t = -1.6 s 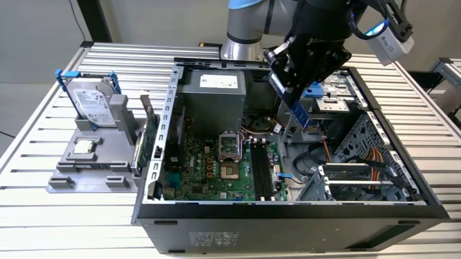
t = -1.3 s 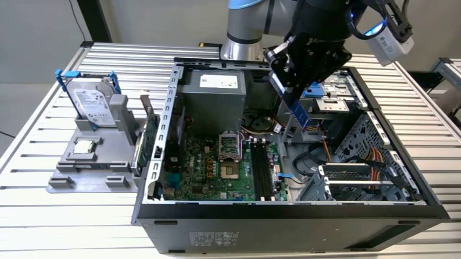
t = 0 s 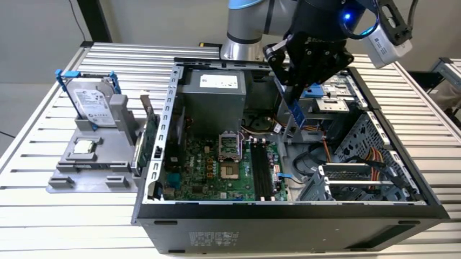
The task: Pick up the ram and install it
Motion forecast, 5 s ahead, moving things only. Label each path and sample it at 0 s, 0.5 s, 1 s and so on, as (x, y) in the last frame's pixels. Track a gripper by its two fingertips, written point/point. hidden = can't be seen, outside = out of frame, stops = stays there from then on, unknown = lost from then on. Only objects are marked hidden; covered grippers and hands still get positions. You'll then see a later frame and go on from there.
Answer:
blue RAM stick: (289, 100) (289, 100) (289, 100) (289, 101) (288, 102) (287, 104) (285, 105) (284, 107) (284, 109) (283, 111) (283, 114)
gripper: (290, 101)/(290, 101) (290, 100)/(290, 100) (290, 100)/(290, 100) (290, 100)/(290, 100) (290, 102)/(290, 102) (288, 105)/(288, 105) (288, 108)/(288, 108) (287, 110)/(287, 110) (286, 112)/(286, 112) (286, 114)/(286, 114) (286, 117)/(286, 117)

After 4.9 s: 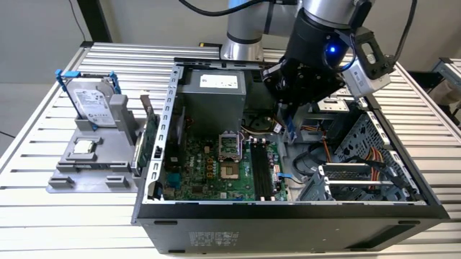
blue RAM stick: (283, 113) (283, 116) (282, 118) (281, 121) (281, 123) (280, 127) (279, 130) (278, 134) (278, 138) (277, 143) (276, 147)
gripper: (286, 116)/(286, 116) (286, 119)/(286, 119) (285, 122)/(285, 122) (285, 124)/(285, 124) (284, 126)/(284, 126) (283, 129)/(283, 129) (281, 132)/(281, 132) (280, 137)/(280, 137) (280, 141)/(280, 141) (279, 146)/(279, 146) (278, 149)/(278, 149)

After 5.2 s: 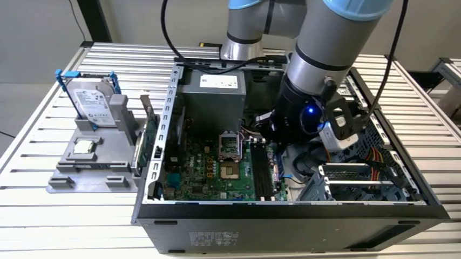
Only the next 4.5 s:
blue RAM stick: (276, 148) (275, 152) (274, 156) (273, 160) (272, 161) (272, 162) stops
gripper: (278, 151)/(278, 151) (277, 154)/(277, 154) (276, 158)/(276, 158) (275, 162)/(275, 162) (273, 165)/(273, 165) stops

